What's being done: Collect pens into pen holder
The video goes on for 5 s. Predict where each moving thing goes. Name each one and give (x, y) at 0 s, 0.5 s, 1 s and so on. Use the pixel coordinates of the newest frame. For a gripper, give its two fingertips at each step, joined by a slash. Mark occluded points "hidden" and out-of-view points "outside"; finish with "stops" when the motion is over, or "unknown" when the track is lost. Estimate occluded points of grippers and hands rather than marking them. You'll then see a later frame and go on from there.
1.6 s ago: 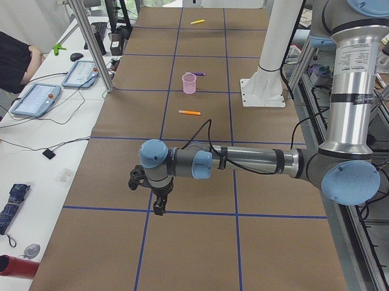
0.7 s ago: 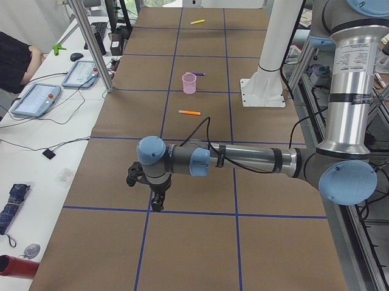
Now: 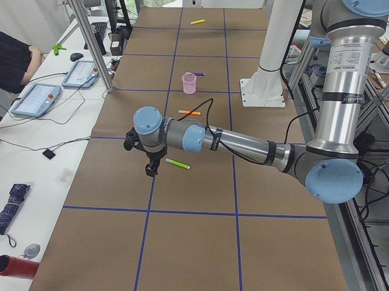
robot's left gripper: (157, 169)/(166, 151) (166, 160)/(175, 143) (168, 160)/(176, 144) (167, 161)/(175, 146) (167, 164)/(175, 150) (170, 163)/(178, 149) (169, 165)/(176, 151) (170, 165)/(177, 153) (171, 165)/(177, 155) (172, 166)/(177, 157) (174, 164)/(176, 160)

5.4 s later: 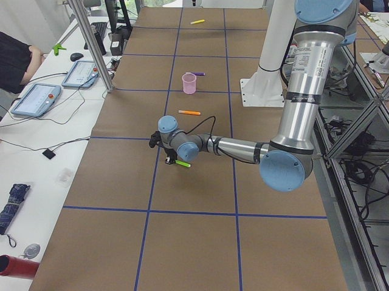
green pen: (179, 162) (172, 140) (166, 118) (160, 96) (161, 93) (161, 90) stops
robot's left gripper: (174, 161)/(175, 159) (172, 142)/(173, 140) (164, 112)/(165, 110) (156, 94)/(157, 92) (156, 89)/(158, 87) stops
robot's right gripper: (194, 7)/(194, 2) (192, 7)/(192, 3) (192, 13)/(192, 9) (192, 17)/(192, 12) (193, 19)/(190, 14) (192, 19)/(189, 15) (194, 21)/(191, 17) (195, 23)/(192, 19) (196, 24)/(193, 21) stops

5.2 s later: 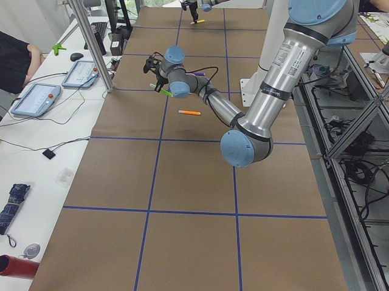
green pen: (162, 90) (162, 89) (162, 87) (167, 82) (175, 74) (183, 67) (184, 70) (184, 73) hidden hidden hidden
yellow pen: (198, 22) (195, 20) (192, 19) (189, 17) (186, 15) (183, 12) (181, 12) (179, 10) (176, 7) (174, 5) (172, 13)
robot's left gripper: (157, 90)/(158, 88) (157, 90)/(158, 88) (157, 88)/(159, 86) (165, 80)/(166, 78) (180, 66)/(181, 64) (181, 65)/(182, 63) (179, 70)/(180, 68) (181, 71)/(182, 69) (182, 71)/(186, 61) (183, 71)/(188, 60) (178, 77)/(183, 66)
robot's right gripper: (195, 24)/(194, 22) (195, 23)/(194, 23) (190, 22)/(189, 21) (183, 16)/(183, 15) (181, 14)/(180, 13) (179, 13)/(179, 13) (178, 13)/(178, 12) (178, 12)/(177, 12) (176, 10)/(175, 10) (170, 5)/(170, 4) (164, 10)/(164, 9)

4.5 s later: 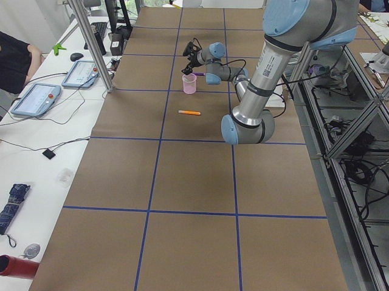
yellow pen: (174, 5) (172, 13) (169, 20) (168, 28) (170, 34) (172, 41) (173, 44) (175, 47) (176, 50) (177, 52) (178, 53)
robot's left gripper: (183, 71)/(188, 60) (178, 77)/(183, 65) (178, 90)/(182, 78) (180, 102)/(184, 91) (180, 111)/(183, 100) (179, 114)/(183, 104) (179, 114)/(182, 104) (181, 114)/(183, 106) stops
robot's right gripper: (171, 5)/(170, 5) (164, 10)/(164, 9) (163, 16)/(162, 16) (166, 27)/(165, 26) (168, 35)/(167, 35) (170, 40)/(169, 40) (172, 45)/(171, 44) (174, 47)/(173, 47) (174, 49)/(173, 48) (175, 50)/(174, 49) (176, 53)/(175, 52)

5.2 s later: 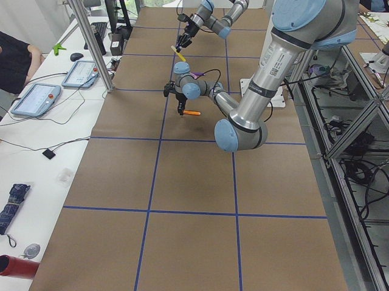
orange pen: (190, 112) (190, 112) (190, 112) (190, 112) (187, 108) (184, 104) (181, 101) (178, 97) (173, 91) (168, 81) (163, 72)
robot's left gripper: (182, 115)/(184, 110) (183, 115)/(184, 111) (184, 115)/(185, 111) (185, 114)/(186, 112) (183, 109)/(184, 107) (179, 106)/(180, 104) (177, 105)/(177, 103) (173, 99)/(173, 97) (170, 95)/(171, 93) (163, 85)/(164, 83) (158, 71)/(158, 69)
robot's right gripper: (176, 53)/(175, 52) (177, 53)/(176, 52) (177, 53)/(176, 52) (176, 53)/(175, 52) (176, 54)/(175, 53) (179, 61)/(177, 60) (181, 67)/(180, 66) (183, 70)/(182, 69) (183, 71)/(181, 70) (187, 70)/(180, 65) (183, 64)/(179, 59)

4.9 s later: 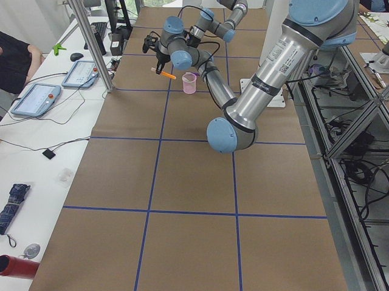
orange pen: (163, 73) (163, 66) (163, 59) (173, 59) (176, 61) (177, 64) (177, 66) (179, 69) (182, 72) (186, 75) (188, 79)
robot's left gripper: (158, 74)/(159, 72) (155, 63)/(156, 61) (158, 57)/(159, 55) (168, 56)/(169, 53) (174, 61)/(175, 59) (173, 64)/(173, 62) (171, 64)/(172, 62) (172, 68)/(173, 66) (176, 70)/(177, 68) (181, 71)/(181, 69) (181, 69)/(182, 65)
robot's right gripper: (184, 67)/(179, 61) (182, 57)/(181, 51) (182, 59)/(183, 52) (184, 65)/(186, 58) (186, 70)/(188, 63) (186, 70)/(187, 63) (185, 71)/(187, 64) (185, 72)/(186, 65) (187, 73)/(188, 66) stops

